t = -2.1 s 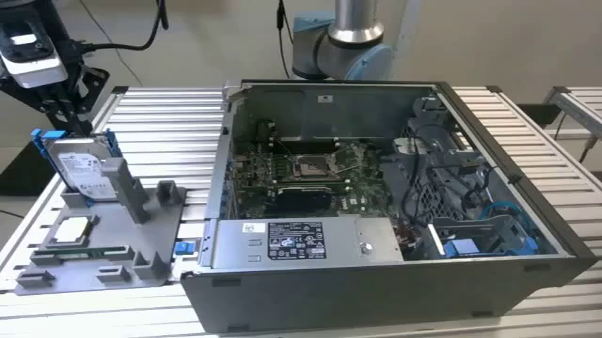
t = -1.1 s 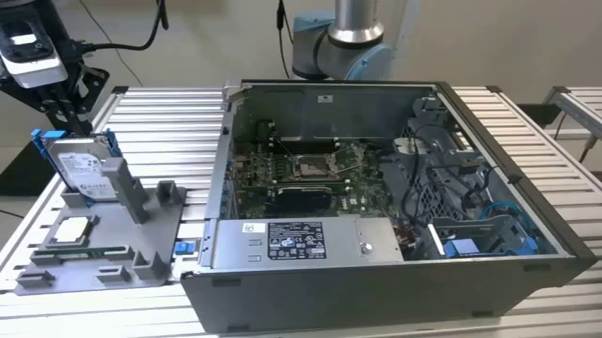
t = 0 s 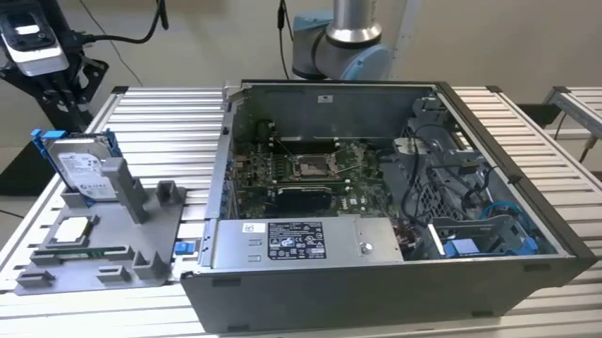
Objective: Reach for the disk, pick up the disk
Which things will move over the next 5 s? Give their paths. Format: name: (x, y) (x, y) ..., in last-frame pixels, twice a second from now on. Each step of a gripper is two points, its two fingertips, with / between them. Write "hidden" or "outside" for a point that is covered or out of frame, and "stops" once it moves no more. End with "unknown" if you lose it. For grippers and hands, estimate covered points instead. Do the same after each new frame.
gripper: (87, 132)/(87, 132) (74, 129)/(74, 129) (63, 130)/(63, 130) (59, 130)/(59, 130) (56, 134)/(56, 134) stops

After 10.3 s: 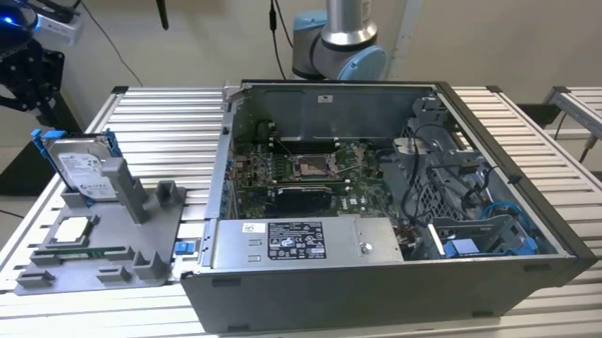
gripper: (54, 135)/(54, 135) (54, 135)/(54, 135) (53, 135)/(53, 135) (53, 136)/(53, 136) (52, 136)/(52, 136) (52, 136)/(52, 136) (59, 113)/(34, 148) (59, 114)/(35, 149) (62, 118)/(38, 153) (64, 123)/(42, 158) (67, 127)/(46, 162)

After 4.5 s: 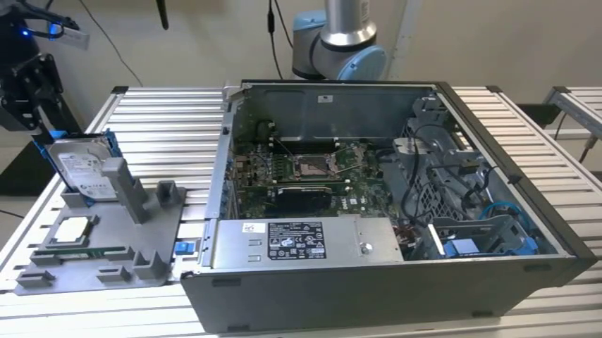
gripper: (64, 123)/(42, 158) (67, 127)/(46, 162) (70, 131)/(50, 167) (72, 135)/(53, 171) (72, 139)/(54, 175) (72, 141)/(56, 177) (75, 145)/(60, 181) (77, 149)/(62, 185) (80, 153)/(65, 188) (81, 154)/(66, 190) (78, 176)/(78, 176)

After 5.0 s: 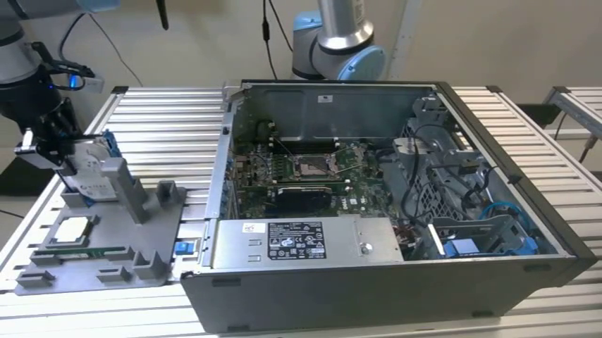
hard disk in blue caddy: (85, 167) (86, 165) (86, 165) (86, 166) (85, 165) (84, 163) (81, 158) (78, 153) (74, 147) (71, 141) (69, 137)
gripper: (78, 176)/(78, 176) (78, 177)/(78, 177) (77, 178)/(77, 178) (77, 178)/(77, 178) (77, 178)/(77, 178) (75, 175)/(75, 175) (70, 168)/(70, 168) (65, 160)/(65, 160) (61, 154)/(61, 154) (57, 150)/(57, 150) (55, 146)/(55, 146)

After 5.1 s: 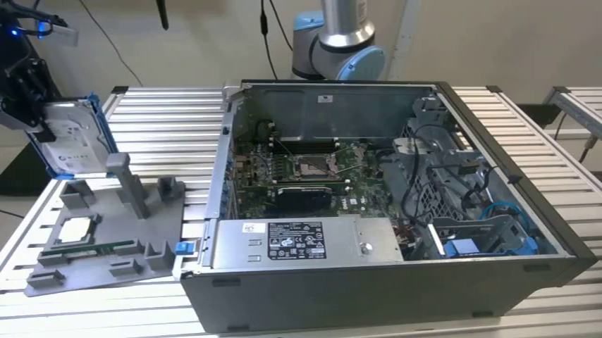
hard disk in blue caddy: (69, 136) (64, 126) (59, 116) (55, 107) (52, 99) (50, 92) (47, 84) (46, 83) (43, 78) (39, 71) (31, 53)
gripper: (54, 144)/(54, 144) (46, 133)/(46, 133) (44, 128)/(44, 128) (39, 119)/(39, 119) (35, 111)/(35, 111) (31, 104)/(31, 104) (26, 96)/(26, 96) (26, 95)/(26, 95) (22, 89)/(22, 89) (16, 79)/(16, 79) (6, 64)/(6, 64)

